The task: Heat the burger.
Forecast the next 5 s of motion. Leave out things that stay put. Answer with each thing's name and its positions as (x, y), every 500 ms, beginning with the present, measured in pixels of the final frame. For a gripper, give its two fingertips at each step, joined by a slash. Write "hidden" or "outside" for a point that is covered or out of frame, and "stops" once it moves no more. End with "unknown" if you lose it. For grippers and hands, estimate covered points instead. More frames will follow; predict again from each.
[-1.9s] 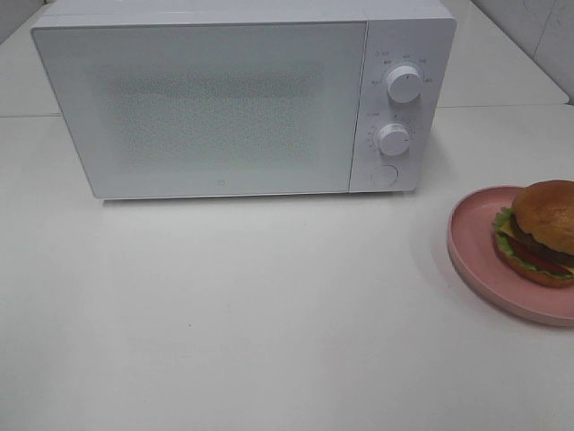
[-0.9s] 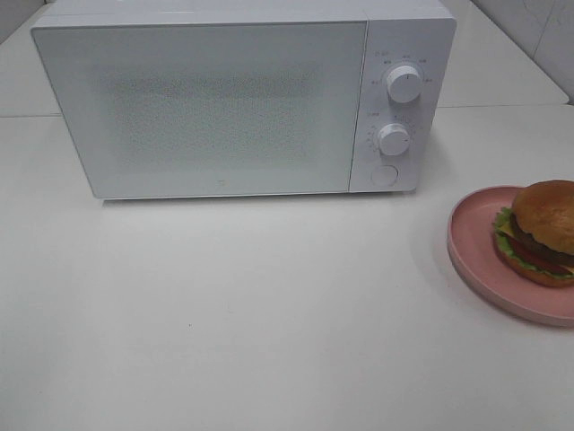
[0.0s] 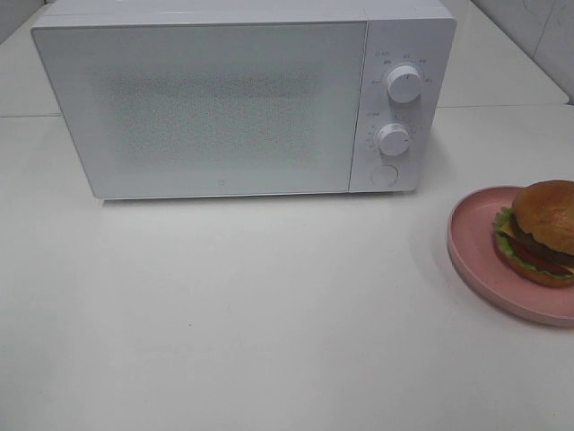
right gripper: outside outside outside outside outside outside (343, 207)/(343, 198) (345, 199)/(346, 192) (346, 191)/(347, 186) (358, 186)/(358, 181) (372, 180)/(372, 175)

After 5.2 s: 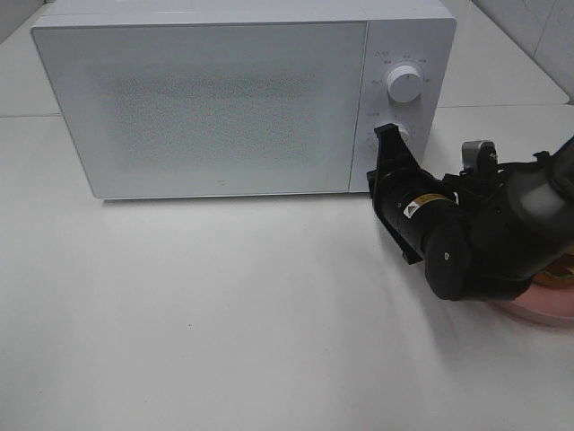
white microwave door: (213, 111) (213, 111) (213, 111) (213, 111) (208, 127) (203, 144) (143, 190) (117, 203) stops
right gripper: (370, 179)/(370, 173) (375, 175)/(375, 170) (379, 177)/(379, 171) (382, 177)/(382, 171) (381, 177)/(381, 171) (379, 177)/(379, 171) (374, 178)/(374, 172) (333, 184)/(335, 178) (324, 200)/(325, 192) (331, 211)/(330, 201) (392, 260)/(409, 254)

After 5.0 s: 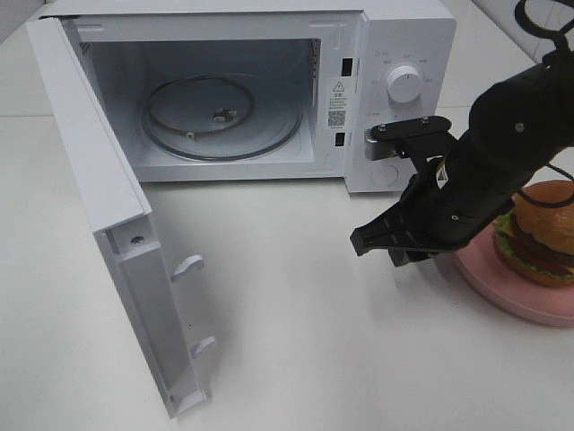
pink plate: (536, 256) (536, 256) (536, 256) (535, 257) (531, 258) (519, 254) (493, 259) (456, 277) (389, 279) (317, 265) (291, 247)
burger: (546, 233) (546, 233) (546, 233) (545, 234) (541, 233) (532, 227) (512, 230) (469, 241) (382, 236) (310, 224) (279, 208)
right gripper: (397, 264)/(415, 258) (373, 265)/(433, 244) (402, 265)/(468, 245) (419, 293)/(472, 272) (442, 291)/(461, 277) (445, 286)/(456, 276) (436, 297)/(445, 286) (422, 324)/(428, 312) (396, 337)/(396, 322) (360, 320)/(356, 305) (348, 296)/(341, 282)

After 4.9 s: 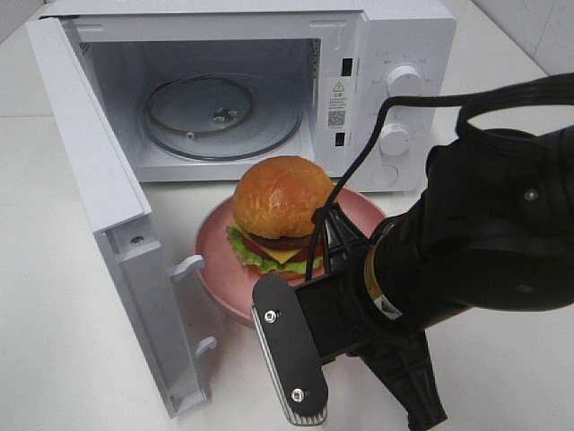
pink plate: (294, 258) (283, 219) (276, 215) (256, 195) (229, 163) (208, 145) (224, 130) (241, 121) (241, 126) (240, 130) (240, 132)
burger: (282, 218) (274, 180) (267, 174) (248, 159) (223, 127) (202, 114) (218, 105) (244, 92) (243, 97) (242, 101) (243, 103)
right gripper: (350, 307)/(343, 293) (342, 267)/(335, 253) (337, 257)/(330, 243) (318, 234)/(311, 221) (289, 203)/(282, 190) (257, 192)/(251, 179) (250, 175)/(248, 163) (252, 164)/(253, 153) (262, 171)/(265, 155) (257, 175)/(276, 154) (240, 177)/(285, 151)

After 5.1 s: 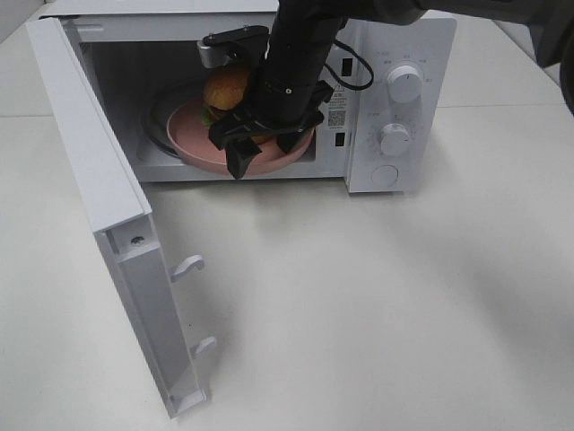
right gripper: (237, 177)/(287, 151) (226, 202)/(283, 187) (245, 211)/(304, 194) (289, 226)/(349, 203) (443, 229)/(516, 213) (530, 237)/(572, 224) outside outside outside outside outside

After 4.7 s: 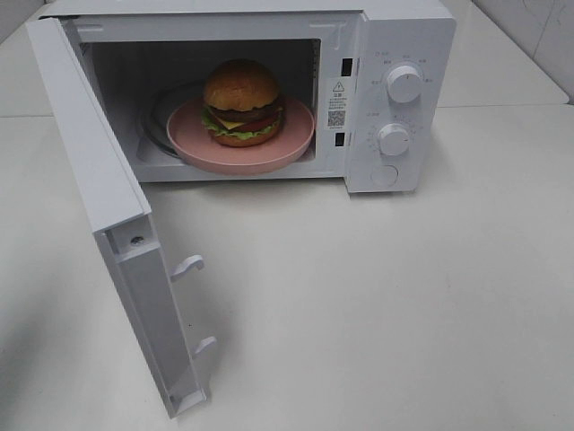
white microwave door: (114, 205) (114, 205) (160, 177) (205, 139) (209, 126) (213, 112) stops
left gripper: outside outside outside (177, 162)/(174, 168) (250, 151)/(247, 157) (323, 140)/(320, 146) (330, 141)/(327, 147) (336, 141)/(334, 147) (261, 153)/(262, 156) (185, 165)/(191, 165) (125, 175)/(134, 171)

